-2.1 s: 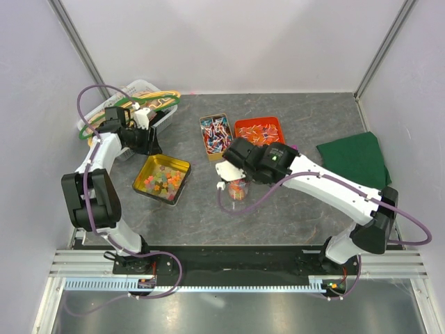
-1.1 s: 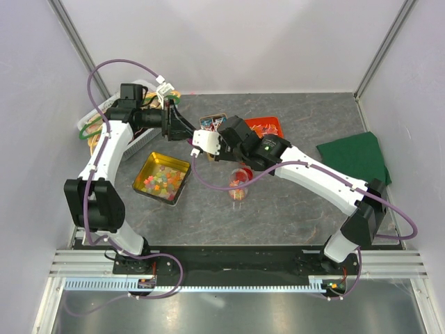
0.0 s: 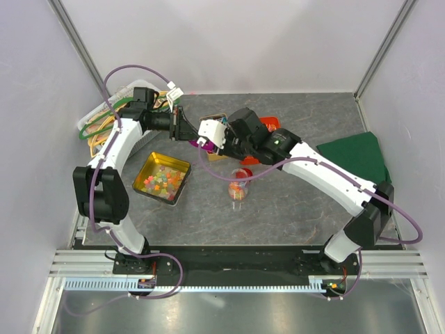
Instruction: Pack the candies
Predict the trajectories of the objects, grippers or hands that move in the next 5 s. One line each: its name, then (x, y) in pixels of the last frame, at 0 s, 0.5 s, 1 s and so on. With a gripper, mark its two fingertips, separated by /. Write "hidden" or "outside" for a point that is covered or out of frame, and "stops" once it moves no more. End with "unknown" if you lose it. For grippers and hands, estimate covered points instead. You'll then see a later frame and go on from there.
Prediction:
magenta plastic scoop: (213, 147) (214, 144) (215, 143) (214, 143) (211, 141) (211, 141) (210, 141) (209, 141) (212, 139) (221, 128) (231, 117)
robot's left gripper: (203, 139)/(203, 139) (205, 140)/(205, 140) (204, 141)/(204, 141) (199, 139)/(199, 139) (197, 138)/(197, 138) (197, 138)/(197, 138) (197, 139)/(197, 139) (197, 140)/(197, 140) (197, 136)/(197, 136) (197, 129)/(198, 129) (203, 134)/(205, 134)
robot's right gripper: (227, 150)/(229, 143) (227, 149)/(229, 143) (228, 149)/(230, 142) (232, 150)/(235, 136) (233, 149)/(235, 136) (230, 152)/(232, 139) (228, 150)/(229, 141) (227, 148)/(228, 141) (230, 145)/(232, 138) (249, 130)/(252, 124) (254, 127)/(257, 121)

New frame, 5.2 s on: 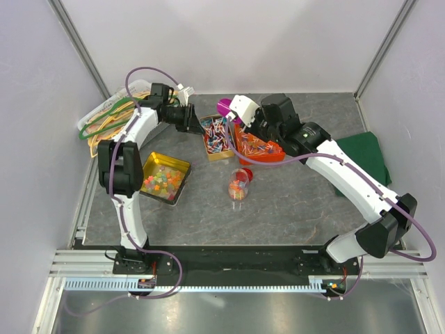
magenta plastic scoop: (234, 114) (234, 115) (234, 118) (228, 131) (220, 145) (216, 150) hidden (217, 161) stops
gold tin of lollipops: (217, 137) (217, 137) (215, 138) (213, 141) (211, 146) (211, 152) (212, 157) (214, 163) stops
robot's left gripper: (203, 133)/(205, 133) (198, 126)/(205, 126) (199, 131)/(205, 132) (201, 132)/(201, 132) (207, 134)/(207, 134) (209, 138)/(209, 138) (211, 138)/(211, 138) (212, 145)/(212, 145) (214, 147)/(214, 147) (213, 146)/(213, 146) (214, 140)/(214, 140)
robot's right gripper: (254, 126)/(258, 121) (255, 127)/(258, 121) (255, 129)/(258, 123) (253, 141)/(255, 135) (255, 137)/(255, 131) (248, 133)/(246, 128) (241, 135)/(238, 130) (241, 141)/(237, 136) (244, 142)/(240, 137) (242, 142)/(238, 138) (236, 149)/(233, 145)

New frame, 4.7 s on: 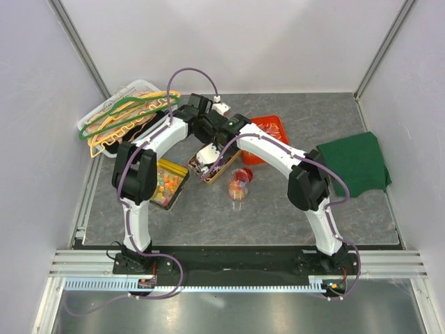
magenta plastic scoop: (216, 162) (217, 163) (218, 165) (220, 163) (220, 160) (219, 162) (218, 163) (214, 168) (212, 171) (214, 173) (216, 169)
gold tin of lollipops: (215, 161) (215, 163) (214, 164) (213, 168) (212, 171) (212, 172) (212, 172) (212, 172) (211, 173) (211, 174) (212, 177)
robot's left gripper: (214, 141)/(214, 141) (214, 142)/(214, 142) (213, 146)/(213, 146) (212, 150)/(212, 150) (211, 153)/(211, 153) (211, 153)/(211, 153) (211, 153)/(211, 153) (210, 153)/(210, 153) (210, 153)/(210, 153) (210, 156)/(210, 156) (211, 157)/(211, 157)
robot's right gripper: (238, 146)/(235, 142) (235, 151)/(232, 147) (237, 157)/(234, 152) (238, 157)/(236, 152) (241, 156)/(240, 151) (241, 152)/(239, 148) (244, 145)/(240, 141) (236, 151)/(232, 147) (232, 158)/(228, 154) (232, 164)/(230, 160) (235, 166)/(232, 162)

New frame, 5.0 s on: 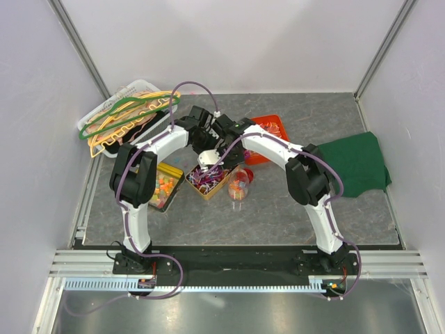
magenta plastic scoop: (216, 170) (218, 166) (219, 161) (222, 157) (232, 141) (246, 139) (255, 150) (256, 163) (255, 173) (252, 174) (251, 172)
gold tin of lollipops: (212, 177) (212, 177) (206, 166) (200, 157) stops
robot's left gripper: (211, 157)/(211, 157) (211, 157)/(211, 157) (208, 152)/(208, 152) (196, 142)/(196, 142) (195, 143)/(195, 143) (192, 143)/(196, 144) (188, 141)/(199, 146) (181, 140)/(197, 145) (176, 140)/(193, 145) (175, 143)/(191, 147) (175, 144)/(191, 148)
robot's right gripper: (235, 166)/(232, 162) (234, 166)/(232, 161) (234, 158)/(232, 153) (242, 159)/(241, 154) (251, 148)/(251, 143) (266, 148)/(266, 143) (284, 159)/(284, 154) (289, 164)/(288, 158) (288, 165)/(286, 159) (288, 161)/(286, 155) (286, 158)/(283, 152)

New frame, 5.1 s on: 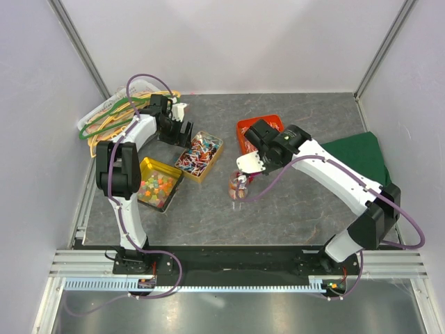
magenta plastic scoop: (250, 172) (248, 169) (245, 150) (238, 138) (228, 133) (223, 129) (224, 129) (227, 131) stops
robot's left gripper: (175, 144)/(191, 148) (174, 144)/(190, 149) (183, 136)/(197, 141) (200, 124)/(207, 129) (208, 126)/(213, 130) (211, 127)/(213, 128) (213, 130)/(213, 130) stops
robot's right gripper: (285, 158)/(283, 152) (285, 155)/(282, 149) (277, 144)/(275, 138) (258, 137)/(259, 131) (248, 137)/(250, 131) (243, 137)/(244, 131) (241, 140)/(243, 133) (244, 142)/(246, 135) (249, 142)/(251, 133) (245, 143)/(248, 134) (241, 144)/(244, 135)

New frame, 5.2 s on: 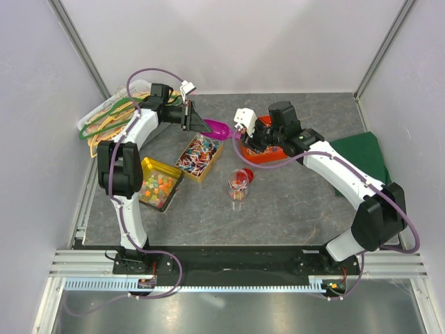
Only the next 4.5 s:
magenta plastic scoop: (226, 132) (226, 132) (227, 133) (227, 137) (225, 138) (224, 139) (223, 139) (220, 142) hidden hidden
robot's left gripper: (213, 131)/(213, 131) (213, 131)/(213, 131) (213, 132)/(213, 132) (211, 128)/(210, 127) (190, 123)/(197, 124) (187, 135)/(199, 138) (189, 139)/(197, 143) (191, 142)/(195, 144) (196, 145)/(196, 145) (202, 148)/(202, 148)
robot's right gripper: (241, 145)/(244, 137) (242, 144)/(244, 138) (242, 144)/(244, 139) (245, 147)/(247, 141) (252, 131)/(254, 125) (247, 137)/(248, 130) (245, 140)/(244, 133) (243, 142)/(242, 135) (244, 140)/(243, 134) (243, 136)/(241, 130)

